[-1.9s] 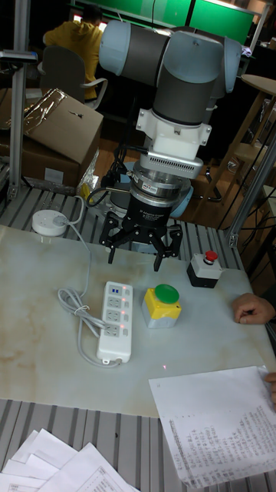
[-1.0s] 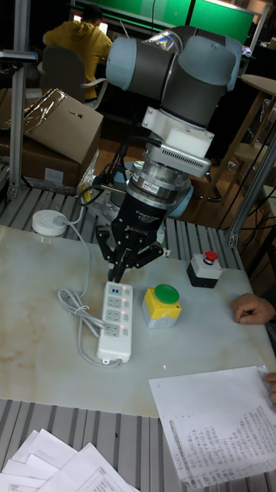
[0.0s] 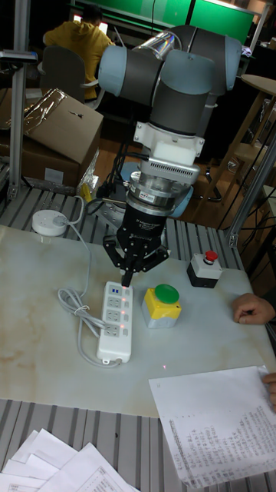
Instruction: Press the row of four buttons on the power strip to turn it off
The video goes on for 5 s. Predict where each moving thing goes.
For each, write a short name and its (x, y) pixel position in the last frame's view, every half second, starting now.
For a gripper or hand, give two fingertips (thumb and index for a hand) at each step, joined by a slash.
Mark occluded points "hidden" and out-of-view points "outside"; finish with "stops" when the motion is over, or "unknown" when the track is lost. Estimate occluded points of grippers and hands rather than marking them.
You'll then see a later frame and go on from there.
white power strip: (116, 322) (116, 322) (116, 322) (116, 322) (116, 322) (116, 322) (116, 322) (116, 322) (114, 325) (112, 328) (110, 331)
black two-finger gripper: (124, 285)/(128, 286) (117, 282)/(121, 283) (121, 283)/(125, 284) (126, 288)/(129, 289) (127, 297)/(131, 298) (128, 309)/(132, 310) (128, 322)/(132, 323) (129, 335)/(133, 335) (129, 330)/(132, 331) (128, 325)/(132, 326) (128, 321)/(132, 322)
human hand on the left: (239, 321)/(237, 321) (239, 321)/(236, 320) (238, 320)/(236, 320) (238, 320)/(236, 320) (238, 319)/(236, 320) (213, 312)/(207, 310) (183, 302)/(171, 298) (153, 293)/(135, 286) (151, 292)/(134, 287) (149, 292)/(133, 289) (147, 292)/(132, 290)
human hand on the right: (274, 375)/(263, 380) (274, 375)/(263, 380) (274, 375)/(260, 380) (273, 376)/(258, 379) outside outside outside (271, 384)/(252, 389) stops

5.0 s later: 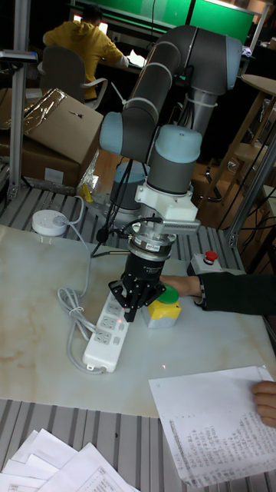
white power strip: (110, 331) (110, 331) (110, 331) (110, 331) (108, 334) (107, 338) (107, 339) (107, 339) (106, 339) (105, 340) (104, 341)
black two-finger gripper: (128, 321)/(132, 322) (125, 325)/(129, 326) (123, 329)/(127, 329) (121, 332)/(124, 333) (121, 326)/(125, 327) (122, 320)/(125, 321) (124, 321)/(127, 322) (127, 326)/(130, 327) (128, 325)/(132, 326) (129, 319)/(133, 320) (130, 314)/(134, 314)
human hand on the left: (147, 292)/(132, 290) (147, 292)/(132, 291) (147, 293)/(133, 291) (147, 293)/(133, 291) (148, 294)/(136, 297) (149, 296)/(138, 303) (149, 296)/(139, 305) (149, 297)/(139, 306) (150, 297)/(140, 307) (151, 297)/(140, 309) (152, 297)/(141, 311)

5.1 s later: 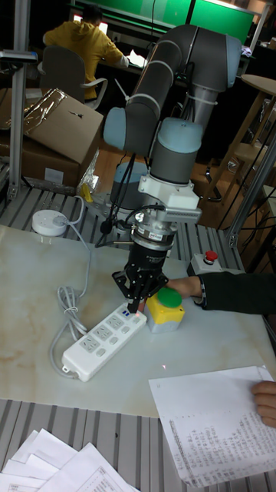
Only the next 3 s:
yellow box with green button: (165, 311) (167, 311) (169, 312) stops
black two-finger gripper: (131, 313)/(135, 313) (133, 316)/(137, 317) (135, 320)/(139, 320) (136, 323)/(140, 324) (135, 323)/(139, 323) (132, 314)/(136, 315) (129, 307)/(133, 308)
human hand on the left: (152, 297)/(141, 311) (153, 296)/(142, 307) (155, 295)/(143, 302) (156, 294)/(144, 299) (155, 294)/(145, 298) (154, 295)/(146, 296) (154, 295)/(146, 295)

